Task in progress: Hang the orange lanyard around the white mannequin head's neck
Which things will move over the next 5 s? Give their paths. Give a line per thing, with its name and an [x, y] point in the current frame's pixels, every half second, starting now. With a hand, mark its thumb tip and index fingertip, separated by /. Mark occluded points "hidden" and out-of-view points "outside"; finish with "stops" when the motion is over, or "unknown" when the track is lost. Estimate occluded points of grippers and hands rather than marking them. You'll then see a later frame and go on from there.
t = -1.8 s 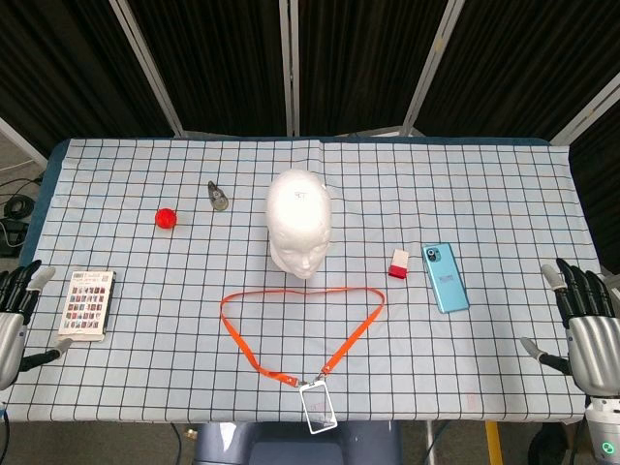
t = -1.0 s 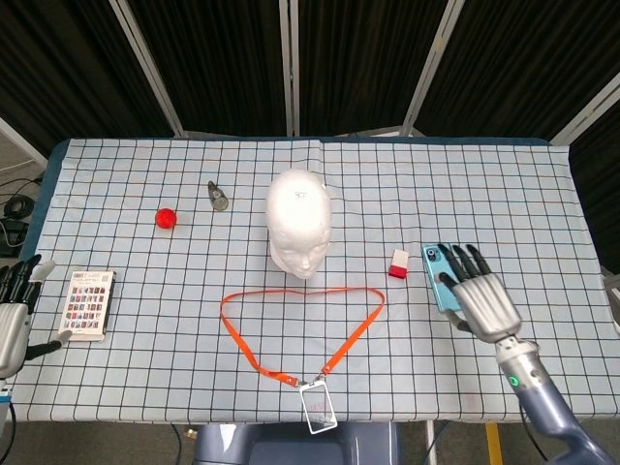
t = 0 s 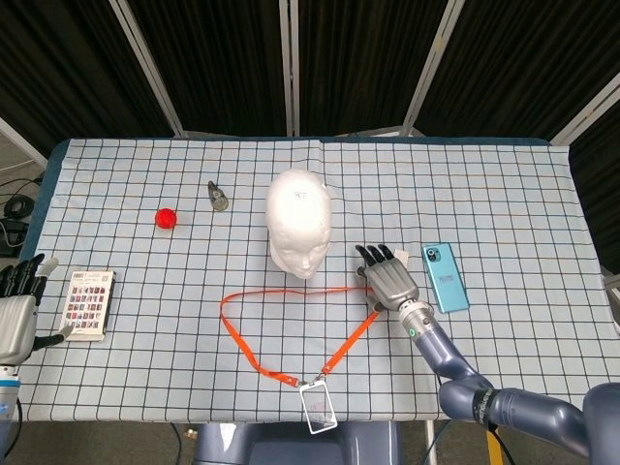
orange lanyard with badge holder: [304, 355] [304, 355] [304, 355] [304, 356] [304, 356] [304, 356] [304, 356] [303, 356] [302, 357] [298, 352] [293, 320]
left robot hand: [72, 328]/[56, 261] [72, 328]/[57, 261] [81, 324]/[70, 260] [130, 301]/[134, 268] [191, 293]/[199, 273] [228, 292]/[235, 279] [237, 296]/[242, 286] [238, 298]/[242, 293] [236, 297]/[240, 294] [221, 286]/[225, 282] [214, 259]/[218, 255]
right robot hand: [369, 297]/[359, 278] [370, 297]/[362, 282] [370, 297]/[365, 287] [367, 301]/[366, 293] [365, 302]/[364, 294] [365, 303]/[364, 295] [364, 304]/[364, 297] [362, 305]/[362, 300] [360, 307]/[359, 303] [355, 301]/[351, 296] [348, 278]/[345, 274]

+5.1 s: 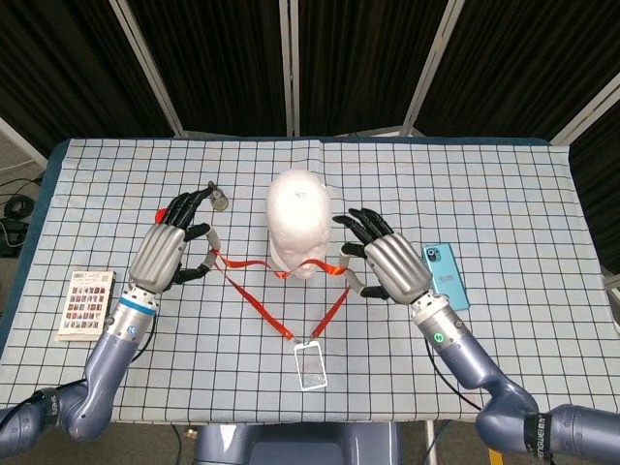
orange lanyard with badge holder: [292, 313] [294, 267] [296, 243] [297, 231] [302, 246] [303, 245] [303, 245] [303, 245] [303, 245] [303, 245] [302, 251]
left robot hand: [213, 253]/[217, 249] [214, 220]/[217, 215] [220, 202]/[222, 197] [218, 191]/[217, 182] [231, 201]/[215, 136] [202, 202]/[190, 135] [136, 250]/[124, 183] [93, 298]/[78, 230] stops
right robot hand: [347, 273]/[344, 268] [353, 231]/[349, 226] [359, 197]/[356, 192] [365, 181]/[363, 176] [359, 192]/[365, 121] [382, 183]/[383, 124] [440, 229]/[419, 191] [399, 292]/[369, 270] [344, 309]/[318, 293] [343, 319]/[314, 302] [345, 332]/[316, 315]

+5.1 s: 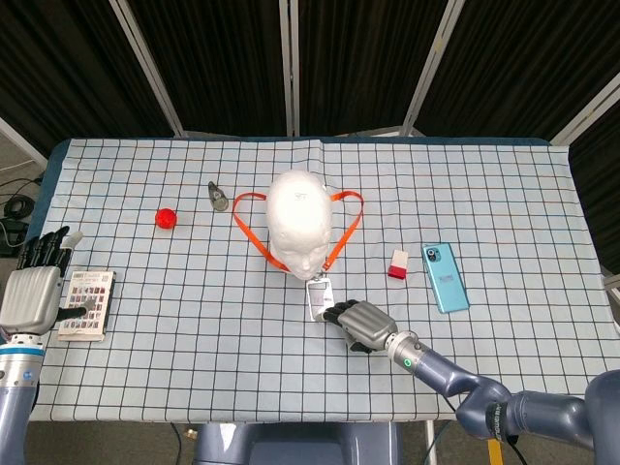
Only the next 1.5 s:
orange lanyard with badge holder: [302, 252] [301, 267] [302, 278] [302, 278]
right robot hand: [345, 334]/[317, 318] [343, 353]/[315, 342] [348, 374]/[316, 362] [350, 389]/[317, 381]

